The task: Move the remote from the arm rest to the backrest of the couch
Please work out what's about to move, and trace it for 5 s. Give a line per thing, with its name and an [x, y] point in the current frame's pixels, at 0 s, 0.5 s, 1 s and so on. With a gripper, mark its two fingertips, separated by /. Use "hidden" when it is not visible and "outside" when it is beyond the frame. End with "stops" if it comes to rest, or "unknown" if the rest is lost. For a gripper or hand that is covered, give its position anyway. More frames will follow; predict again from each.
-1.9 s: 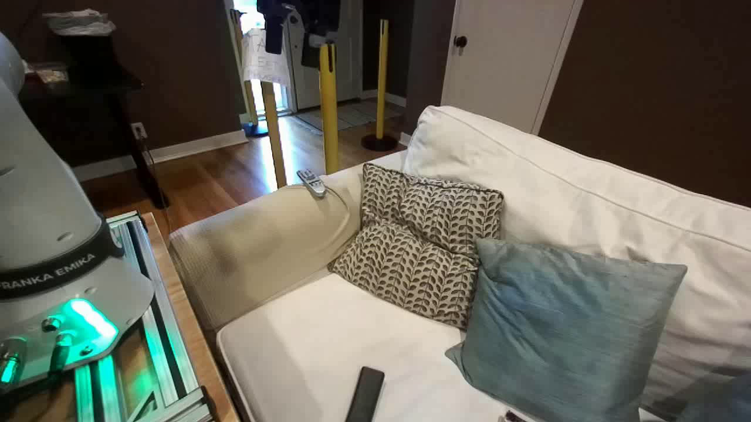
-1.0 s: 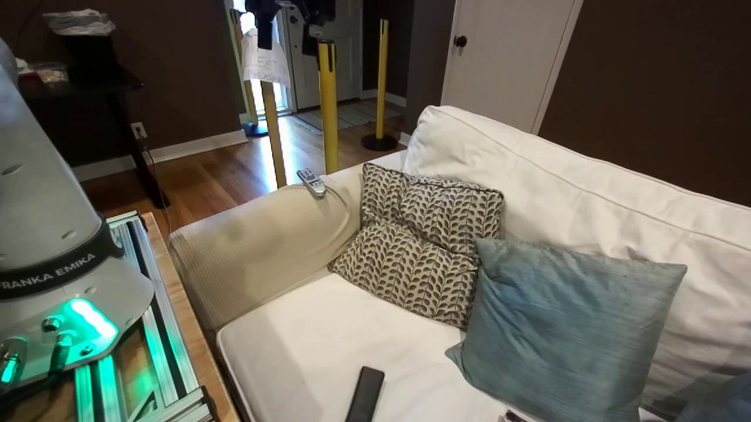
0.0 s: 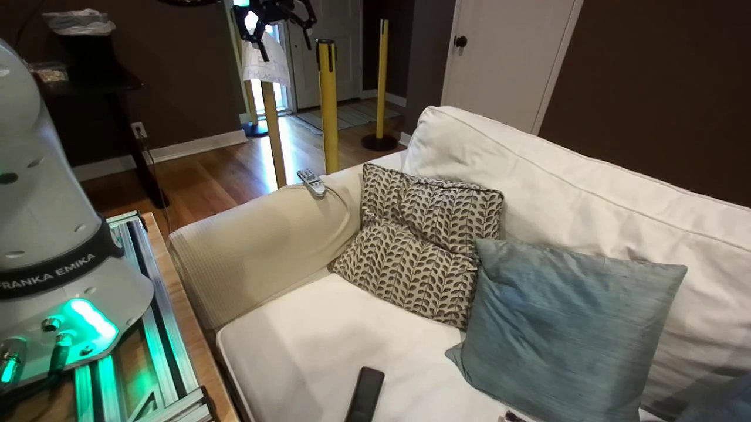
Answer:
gripper: [311, 50]/[271, 61] [310, 51]/[272, 62] [307, 62]/[270, 71] [295, 107]/[260, 113] [296, 134]/[264, 141] [304, 146]/[274, 152] [303, 147]/[273, 152] [306, 162]/[275, 165] [316, 168]/[287, 173] [325, 169]/[298, 177] [327, 171]/[301, 179]

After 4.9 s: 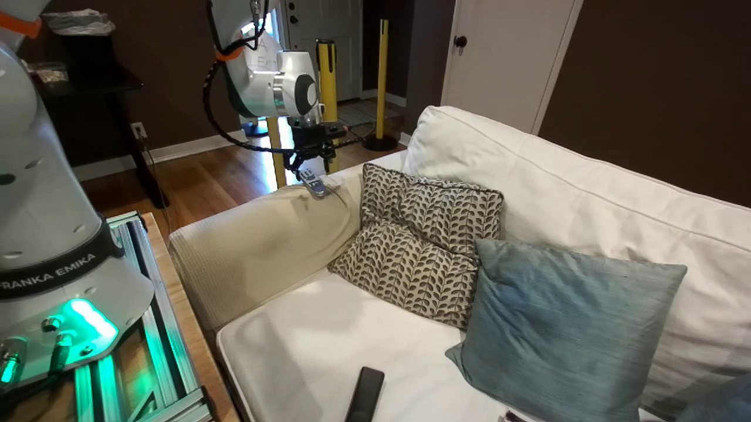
silver remote control: [311, 183] [311, 183] [312, 183] [320, 178] [331, 164] [363, 142] [387, 130] [388, 129] [411, 131] [436, 132] [459, 134]
gripper: [326, 170]/[300, 179] [329, 174]/[303, 182] [328, 177]/[305, 184] [325, 178]/[311, 183] [337, 168]/[322, 172] [373, 146]/[356, 150] [405, 132]/[387, 134] [403, 132]/[385, 134] [425, 134]/[407, 134] [451, 135]/[434, 133] [474, 133]/[456, 132]

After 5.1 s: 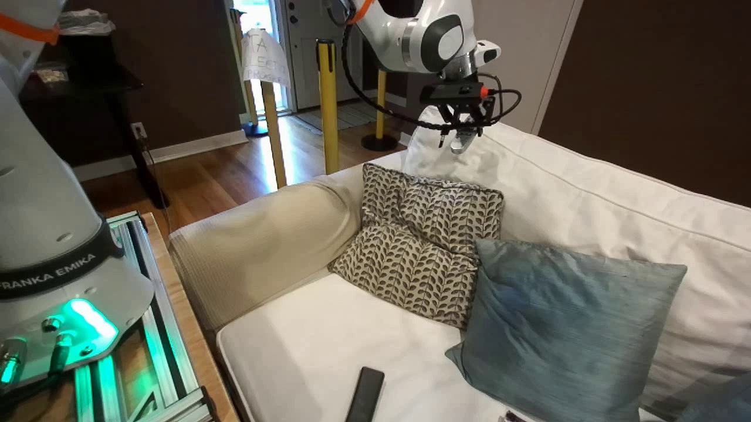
silver remote control: [465, 135] [479, 133] [488, 131] [492, 129] stops
gripper: [480, 134]/[461, 134] [491, 135]/[473, 139] [499, 128]/[483, 137] [497, 125]/[484, 137] [497, 124]/[486, 137] [501, 116]/[485, 138] [502, 115]/[484, 137] [505, 108]/[484, 129] [502, 103]/[477, 120] [494, 95]/[463, 107] [488, 97]/[455, 106]

